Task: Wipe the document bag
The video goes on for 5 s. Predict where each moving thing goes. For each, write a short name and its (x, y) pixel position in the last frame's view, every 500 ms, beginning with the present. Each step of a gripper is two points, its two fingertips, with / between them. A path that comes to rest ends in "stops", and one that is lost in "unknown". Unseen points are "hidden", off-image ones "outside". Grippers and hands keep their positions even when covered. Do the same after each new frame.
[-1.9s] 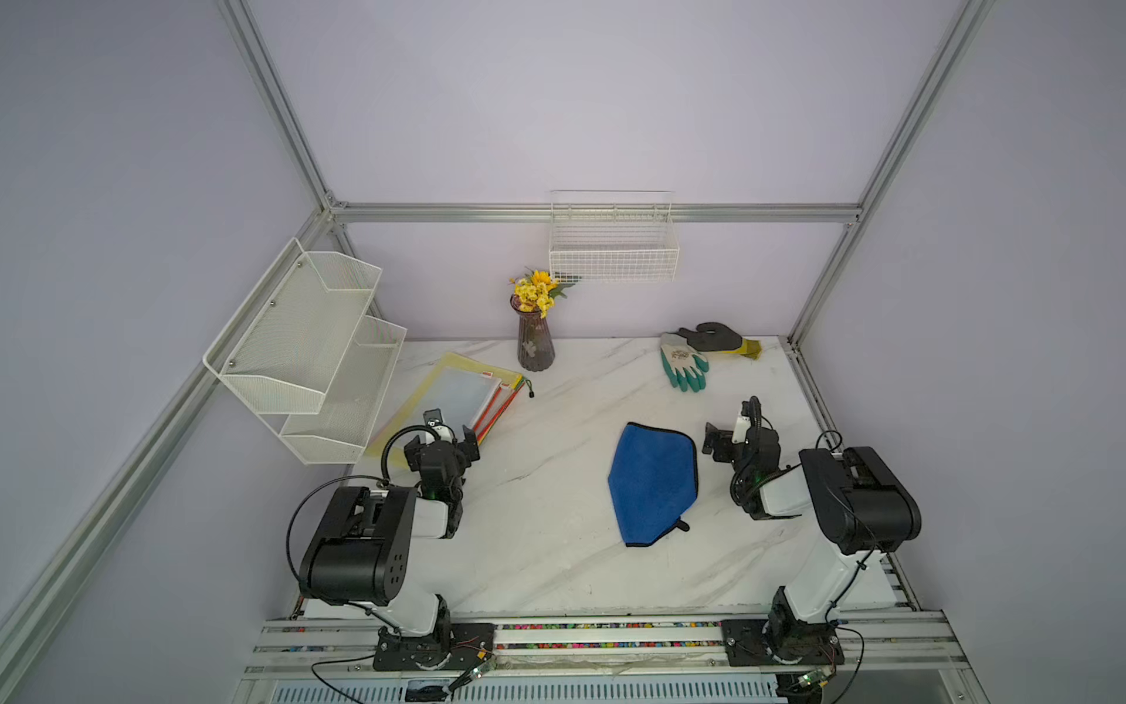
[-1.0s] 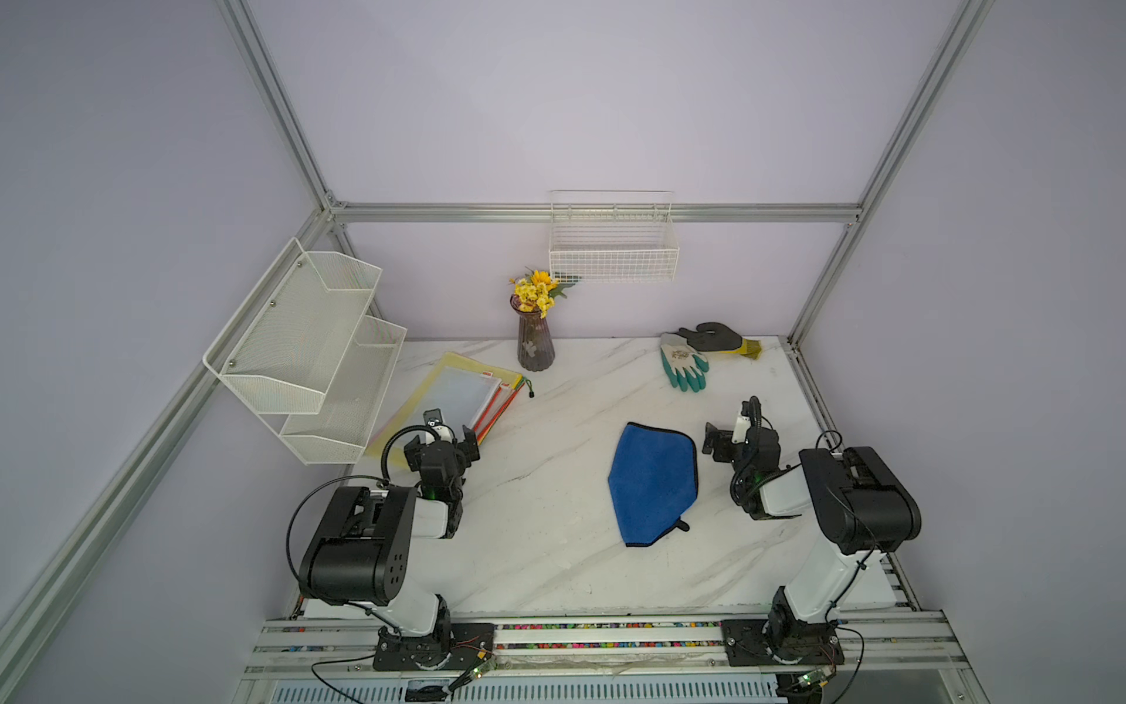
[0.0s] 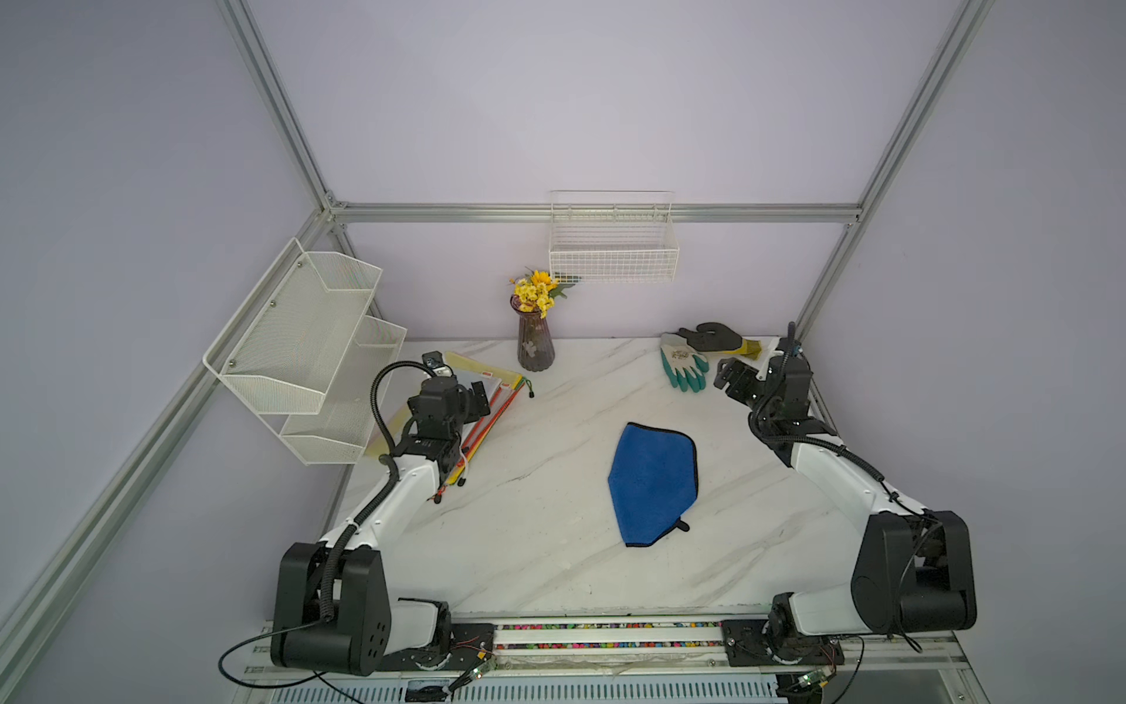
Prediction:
blue cleaning cloth: (653, 482) (653, 482) (653, 482) (653, 482) (653, 483) (653, 484) (654, 486) (653, 483) (645, 466) (638, 449) (583, 476)
clear document bag with white zipper: (447, 415) (447, 415) (447, 415) (447, 415) (452, 419) (479, 435) (505, 451) (529, 465) (546, 473) (563, 481) (561, 479)
robot's left gripper: (432, 395)/(476, 385) (456, 439)/(486, 430) (447, 429)/(474, 420) (446, 436)/(477, 428) (463, 431)/(464, 431) (467, 432)/(467, 432) (507, 422)/(508, 422) (566, 490)/(567, 490) (595, 505)/(602, 506) (569, 483)/(570, 482) (537, 499)/(538, 499)
robot's right gripper: (721, 363)/(754, 380) (647, 404)/(682, 410) (637, 408)/(672, 414) (634, 411)/(669, 416) (631, 412)/(666, 416) (627, 414)/(662, 418) (622, 434)/(658, 436) (638, 478)/(675, 476) (668, 484)/(669, 484) (637, 434)/(638, 434) (557, 454)/(558, 454)

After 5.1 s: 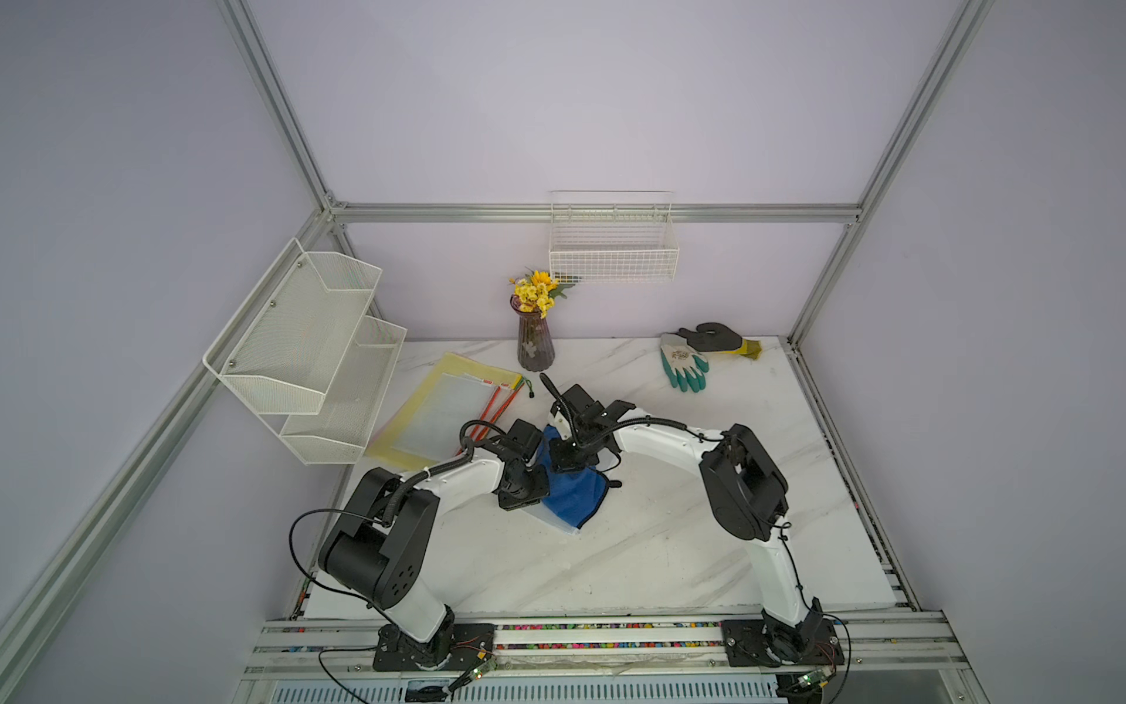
blue cleaning cloth: (570, 482) (625, 451) (595, 486) (566, 454) (579, 434) (597, 440) (605, 453) (612, 460) (623, 459) (667, 495) (661, 495)
robot's left gripper: (537, 499)/(537, 499) (540, 497)/(540, 497) (542, 493)/(543, 492) (543, 493)/(544, 493) (540, 500)/(541, 500) (540, 501)/(540, 501) (540, 501)/(541, 501) (540, 501)/(541, 501) (540, 501)/(541, 501) (534, 509)/(554, 507) (559, 519)/(586, 526)
robot's right gripper: (552, 466)/(553, 466) (612, 430)/(613, 430) (569, 500)/(569, 500) (599, 416)/(599, 416) (561, 446)/(561, 446) (577, 450)/(577, 450) (601, 480)/(602, 480) (556, 443)/(556, 443) (629, 437)/(630, 437) (653, 495)/(654, 495) (644, 493)/(644, 494)

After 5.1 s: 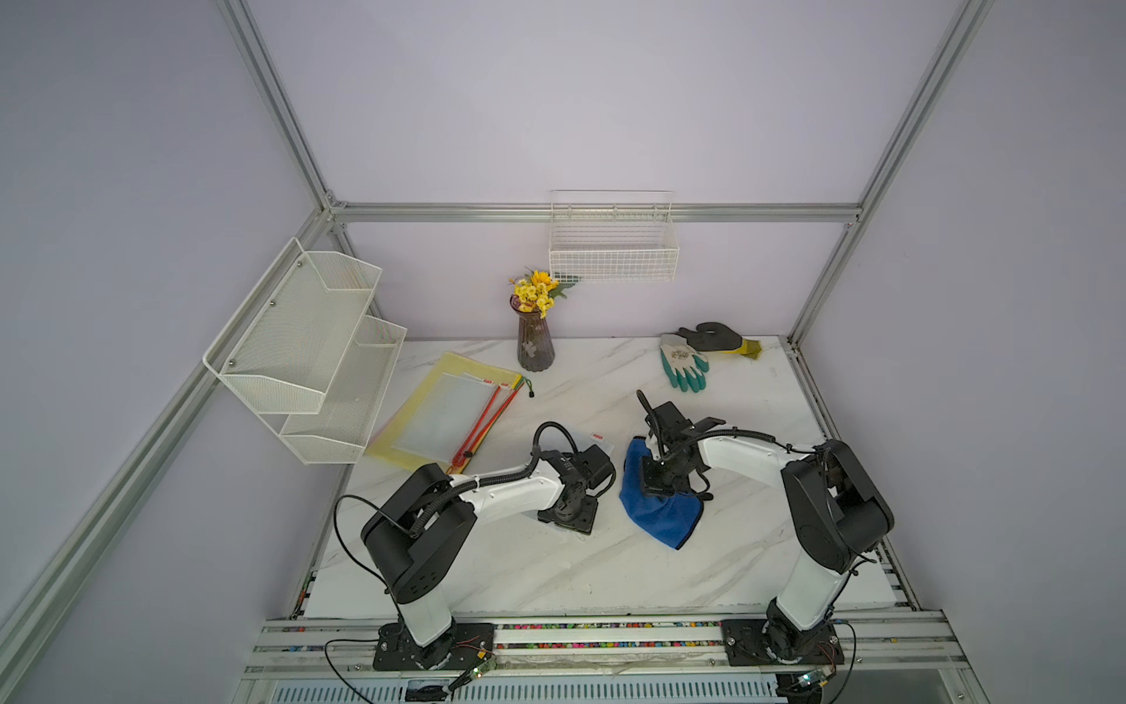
blue cleaning cloth: (660, 495) (662, 494) (670, 493) (652, 487) (634, 481) (616, 479) (605, 487) (617, 498) (618, 495) (619, 492) (622, 472)
clear document bag with white zipper: (561, 477) (578, 464) (609, 431) (609, 453) (609, 475) (609, 493) (610, 492) (616, 488) (617, 485) stops
robot's left gripper: (558, 517)/(585, 525) (570, 519)/(574, 520) (616, 475)/(617, 475) (588, 478)/(589, 477) (574, 518)/(575, 518) (573, 521)/(574, 521) (572, 521)/(581, 518) (558, 520)/(577, 517) (576, 516)/(588, 516) (580, 520)/(581, 520) (590, 525)/(591, 525)
robot's right gripper: (643, 493)/(644, 494) (644, 493)/(644, 493) (656, 481)/(657, 482) (685, 430)/(686, 430) (607, 451)/(608, 451) (631, 454)/(632, 454) (597, 485)/(597, 485) (612, 501)/(613, 501) (609, 500)/(610, 500) (609, 500)/(610, 500) (650, 454)/(650, 454)

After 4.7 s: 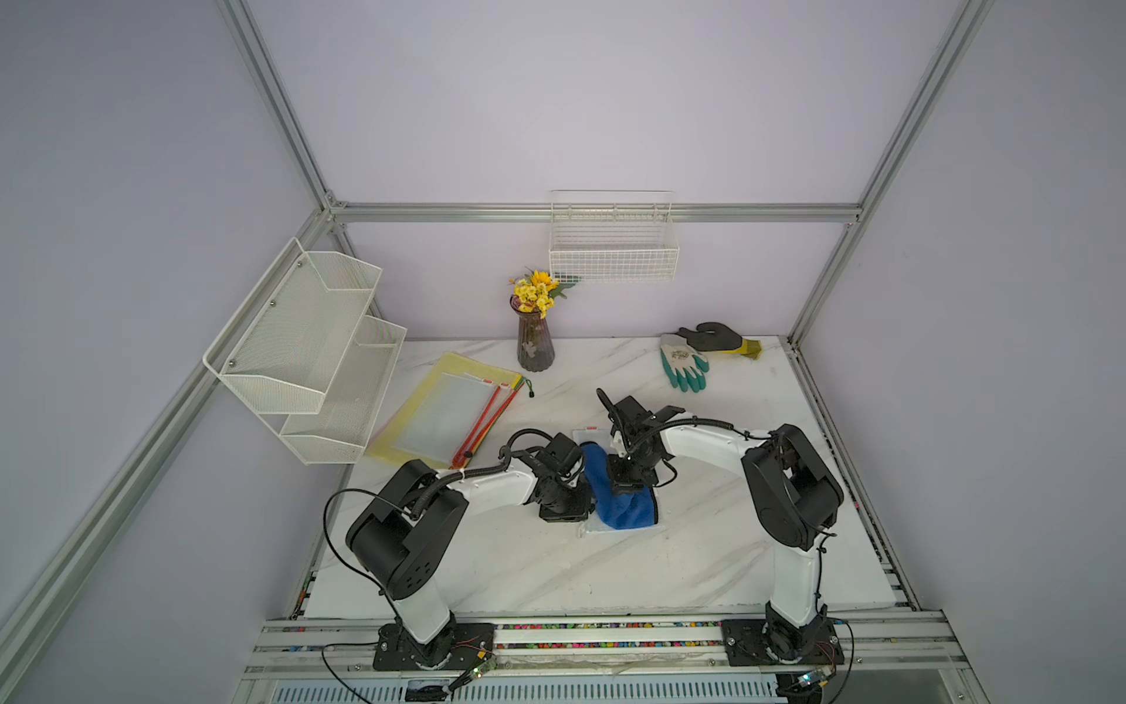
blue cleaning cloth: (619, 491) (624, 459) (640, 452) (631, 480) (636, 486) (643, 491) (646, 493) (644, 491) (670, 480) (682, 429) (688, 388)
clear document bag with white zipper: (619, 482) (627, 482) (630, 484) (630, 484) (628, 484) (627, 484) (626, 484) (625, 484) (626, 484) (677, 470) (722, 458)
robot's left gripper: (583, 524)/(583, 524) (590, 526)/(591, 526) (591, 526)/(591, 526) (591, 526)/(591, 526) (591, 524)/(593, 523) (558, 532)/(580, 532) (581, 522)/(600, 521) (593, 523)/(596, 523) (588, 519)/(588, 519) (633, 495)/(633, 496) (682, 457)/(682, 458)
robot's right gripper: (615, 491)/(615, 491) (629, 440)/(629, 440) (626, 441)/(627, 441) (621, 466)/(622, 466) (648, 496)/(649, 496) (641, 499)/(642, 500) (641, 499)/(642, 499) (638, 498)/(639, 498) (655, 467)/(656, 467) (679, 367)/(680, 368) (674, 359)/(675, 359)

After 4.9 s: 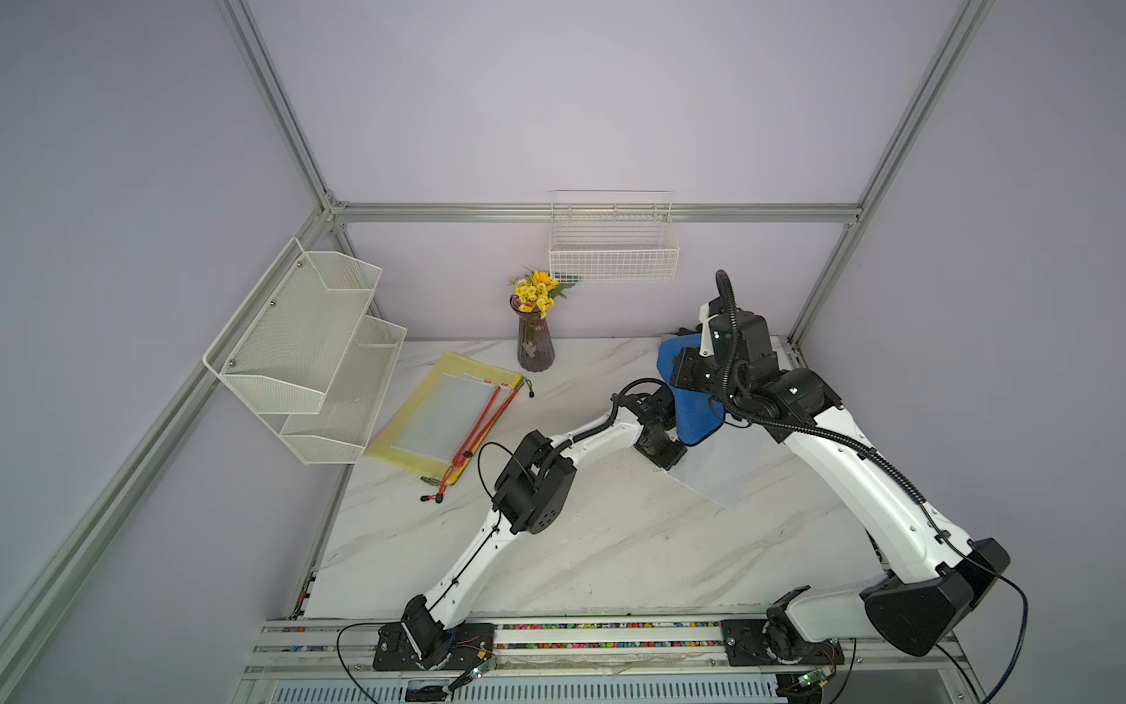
blue cleaning cloth: (690, 387) (683, 389) (676, 392) (671, 414) (655, 445) (633, 473) (628, 479) (628, 479) (628, 479) (628, 479) (646, 473)
clear document bag with white zipper: (720, 458) (733, 460) (746, 462) stops
clear document bag with red zipper: (454, 417) (454, 417) (454, 417) (454, 417) (454, 417) (454, 417) (454, 417) (454, 417) (454, 417) (459, 408) (522, 402)
robot's left gripper: (673, 463)/(674, 463) (700, 460)/(701, 461) (696, 451)/(708, 465) (587, 452)/(609, 459) (479, 471)/(509, 467) (438, 454)/(467, 449) (440, 453)/(467, 451) (446, 453)/(462, 452) (452, 452)/(453, 452) (475, 433)/(475, 432) (537, 424)/(538, 424)
robot's right gripper: (676, 360)/(677, 360) (668, 361)/(669, 361) (669, 362)/(669, 363) (676, 364)/(677, 365) (617, 433)/(618, 433) (602, 464)/(602, 464) (601, 466)/(602, 466) (600, 465)/(600, 465) (600, 465)/(600, 465) (599, 464)/(600, 464) (612, 462)/(612, 462)

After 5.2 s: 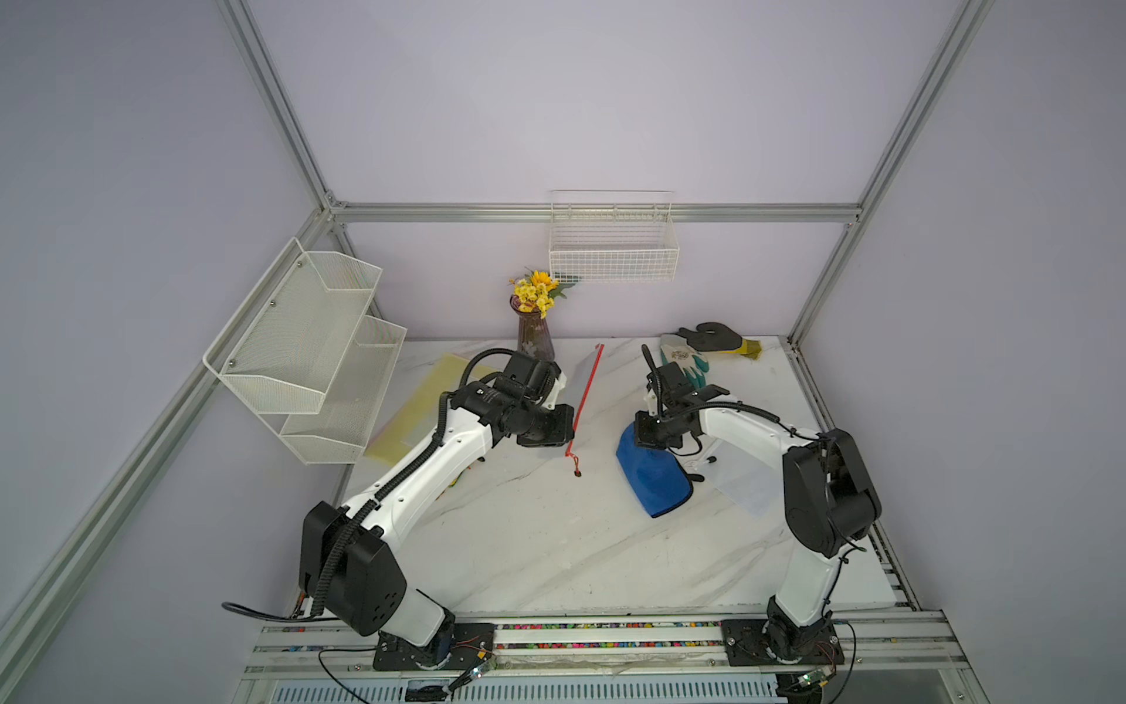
blue cleaning cloth: (655, 470) (661, 423) (629, 467) (611, 485) (614, 489) (616, 491) (616, 491) (617, 486) (605, 465) (624, 457) (621, 471)
clear document bag with red zipper: (552, 401) (589, 481) (594, 482) stops
robot's left gripper: (573, 435)/(573, 435) (598, 526)/(599, 526) (587, 527)/(609, 538) (551, 528)/(562, 528) (559, 511)/(566, 510) (568, 497)/(569, 497) (563, 491)/(567, 491) (567, 500)/(568, 500) stops
robot's right gripper: (634, 443)/(635, 443) (660, 378)/(661, 378) (614, 439)/(615, 439) (585, 471)/(586, 471) (596, 484)/(597, 484) (594, 486)/(595, 486) (593, 486)/(594, 486) (597, 480)/(598, 480) (579, 455)/(580, 455) (604, 442)/(605, 442) (576, 480)/(577, 480)

